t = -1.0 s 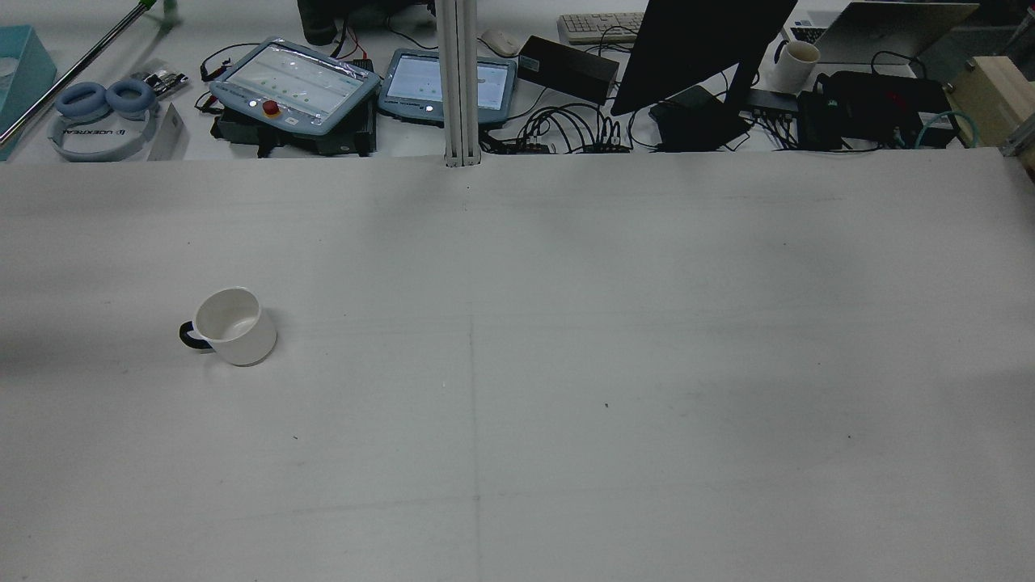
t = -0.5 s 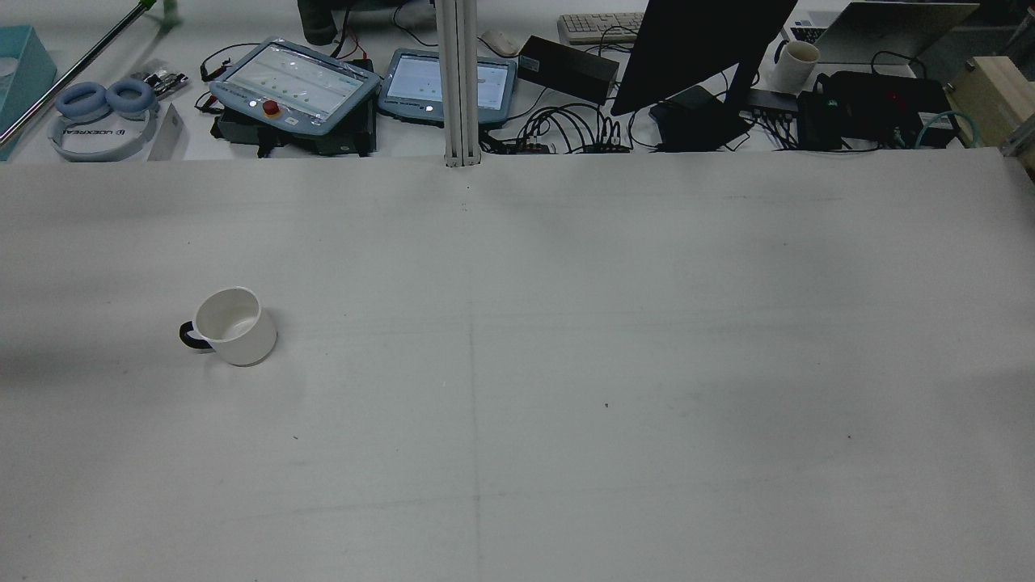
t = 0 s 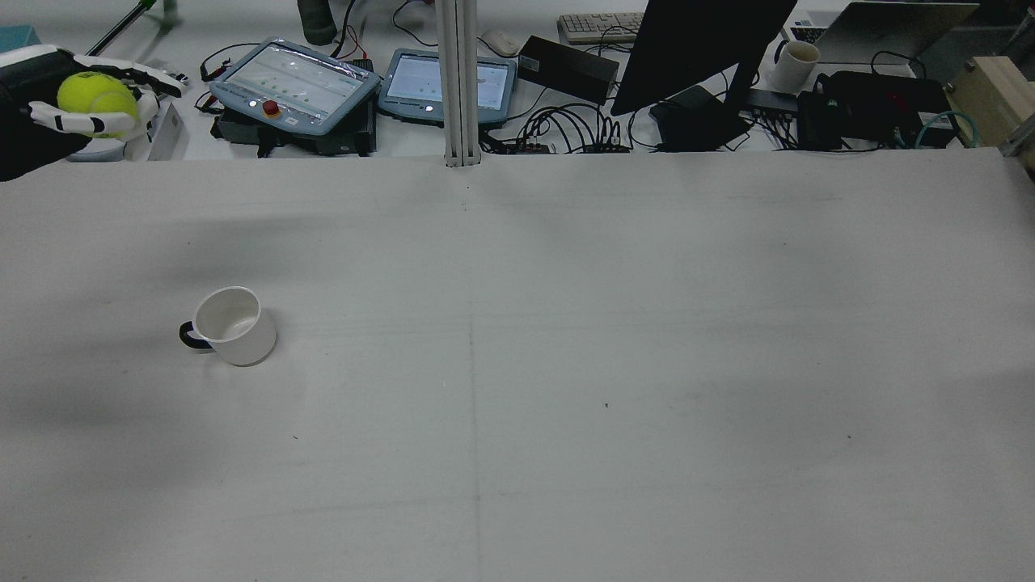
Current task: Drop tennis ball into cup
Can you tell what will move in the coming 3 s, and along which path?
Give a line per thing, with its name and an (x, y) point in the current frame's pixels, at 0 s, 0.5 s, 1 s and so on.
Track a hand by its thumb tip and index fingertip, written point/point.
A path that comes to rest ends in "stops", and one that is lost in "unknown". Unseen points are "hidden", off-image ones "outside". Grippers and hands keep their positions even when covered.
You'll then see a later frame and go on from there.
yellow tennis ball: (97, 105) (157, 225) (172, 238) (232, 314) (229, 326) stops
five-fingered robot hand: (133, 123)/(142, 134) (185, 241)/(181, 265) (196, 251)/(216, 259) (199, 257)/(222, 210) (201, 254)/(223, 209) outside outside

